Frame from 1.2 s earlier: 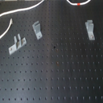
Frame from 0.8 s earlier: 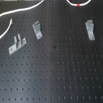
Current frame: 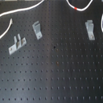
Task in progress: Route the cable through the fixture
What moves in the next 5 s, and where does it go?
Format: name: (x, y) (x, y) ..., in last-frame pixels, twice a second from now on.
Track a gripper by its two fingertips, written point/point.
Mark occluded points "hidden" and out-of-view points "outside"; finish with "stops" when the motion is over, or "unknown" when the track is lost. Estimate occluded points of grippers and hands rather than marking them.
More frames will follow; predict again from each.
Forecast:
white cable with red tape: (81, 10) (82, 8) (84, 5) (84, 6) (83, 9) (81, 11) (82, 12) (83, 14) (83, 16) (83, 16) (82, 17)
robot gripper: outside outside (91, 10)/(91, 8) (90, 12)/(89, 9) (87, 15)/(87, 12) (84, 18)/(84, 15) (84, 18)/(84, 15) (85, 19)/(85, 16) (85, 21)/(85, 18) (85, 21)/(84, 19) (83, 22)/(82, 19)

